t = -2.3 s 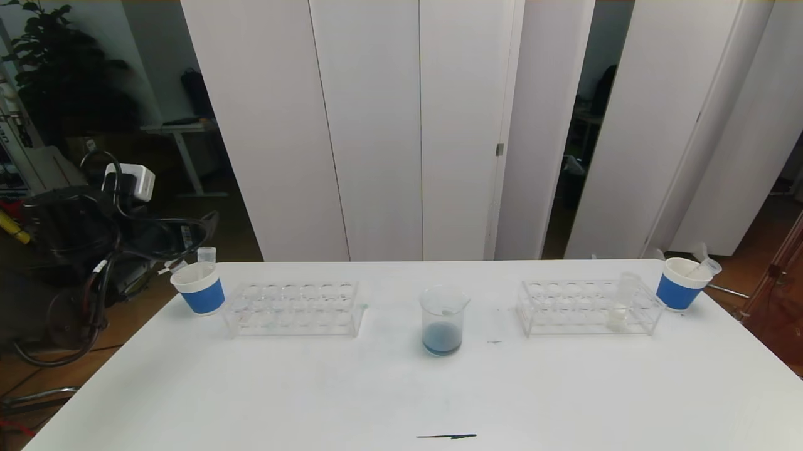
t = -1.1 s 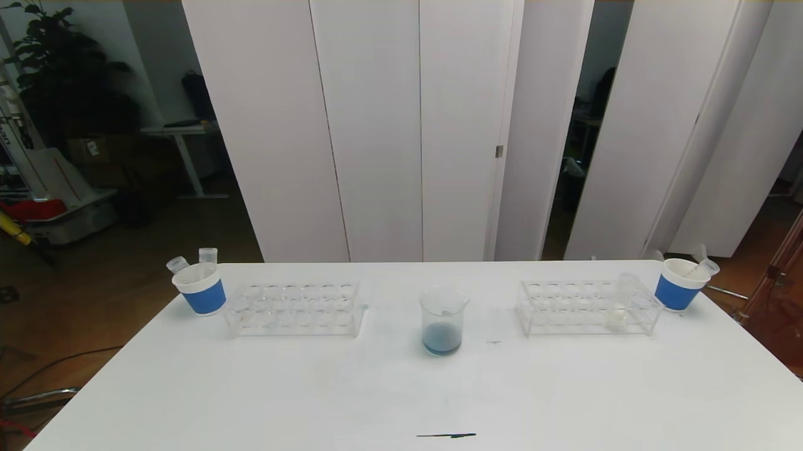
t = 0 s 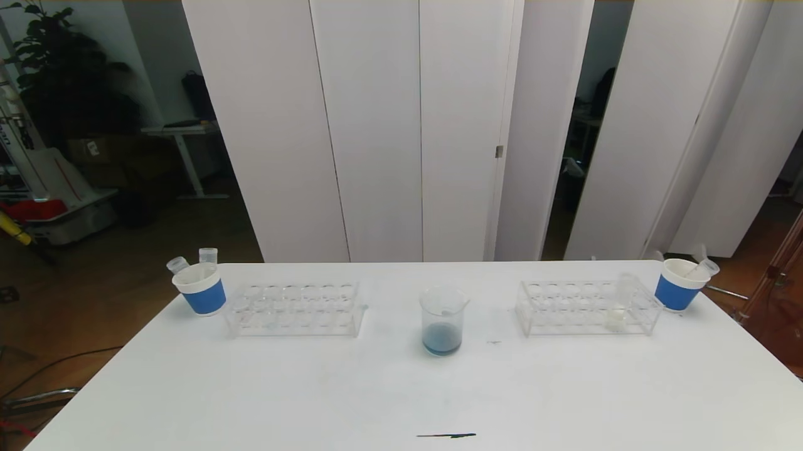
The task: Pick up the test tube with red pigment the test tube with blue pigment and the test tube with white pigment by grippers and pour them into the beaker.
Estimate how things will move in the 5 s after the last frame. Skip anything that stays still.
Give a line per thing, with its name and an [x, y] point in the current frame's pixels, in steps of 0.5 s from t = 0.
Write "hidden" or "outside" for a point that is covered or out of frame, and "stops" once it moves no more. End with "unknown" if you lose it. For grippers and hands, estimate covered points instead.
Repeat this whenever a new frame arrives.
robot's right gripper: outside outside outside outside outside outside [755, 255] [698, 299] [663, 309] [641, 296] [620, 294]

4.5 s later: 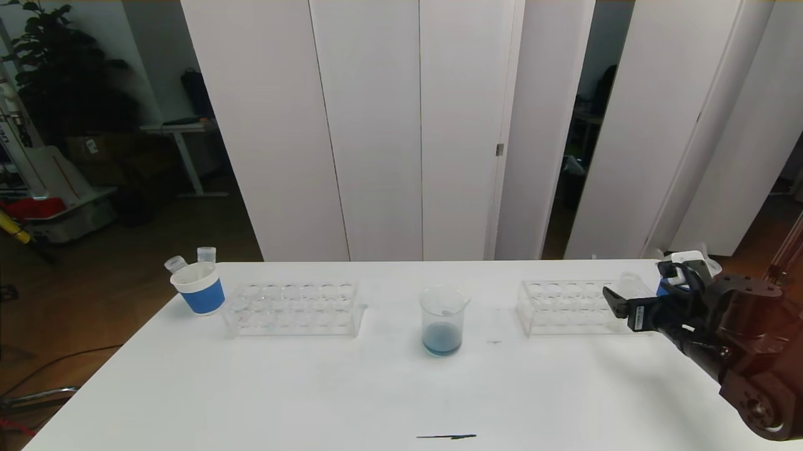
test tube with white pigment: [622, 302] [622, 302] [622, 302] [622, 302] [622, 300] [623, 270] [625, 229] [622, 190] [564, 169] [516, 179] [489, 192]
robot's right gripper: [639, 296] [618, 295] [619, 293] [621, 289] [621, 287] [623, 279] [637, 230] [624, 173] [562, 152] [509, 173] [474, 182]

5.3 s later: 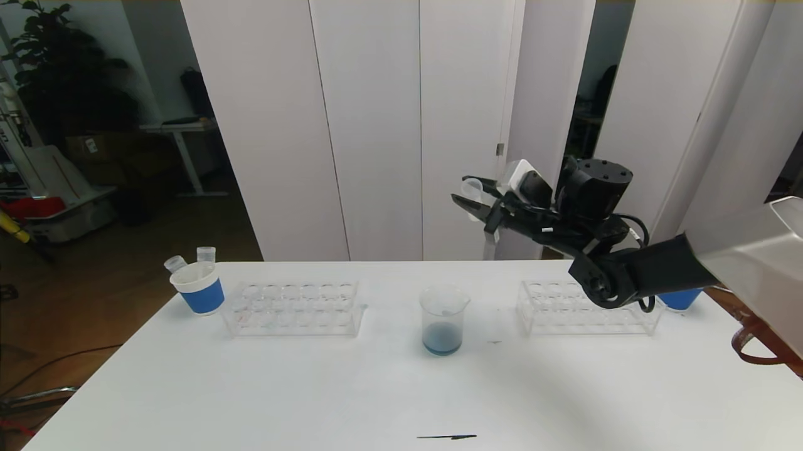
test tube with white pigment: [474, 199] [468, 201] [459, 209] [455, 216] [454, 219] [450, 222] [451, 223] [451, 219] [449, 209] [447, 198] [459, 169]
robot's right gripper: [468, 194] [466, 200] [456, 205] [451, 218] [452, 220] [446, 226] [445, 227] [447, 223] [444, 213] [444, 206] [448, 182]

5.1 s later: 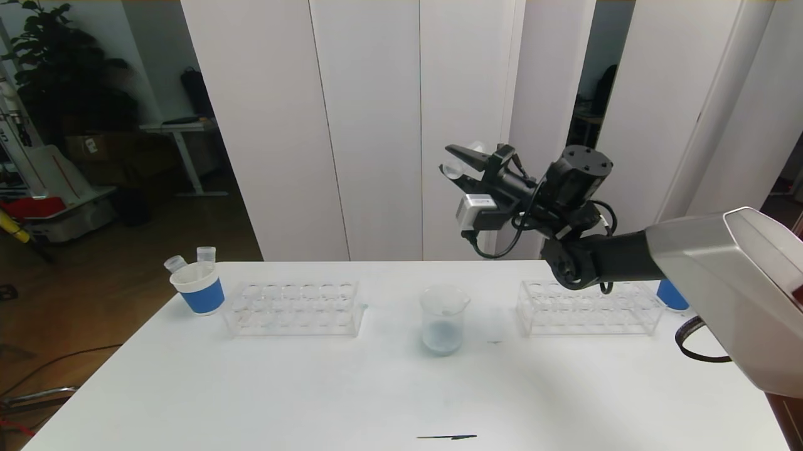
test tube with white pigment: [463, 160] [508, 149] [539, 184] [630, 183] [684, 191] [706, 214] [696, 254] [690, 270] [690, 276] stops
robot's right gripper: [456, 164] [512, 123] [540, 174] [626, 174] [742, 152] [723, 196] [702, 246] [698, 258] [704, 256] [742, 223] outside

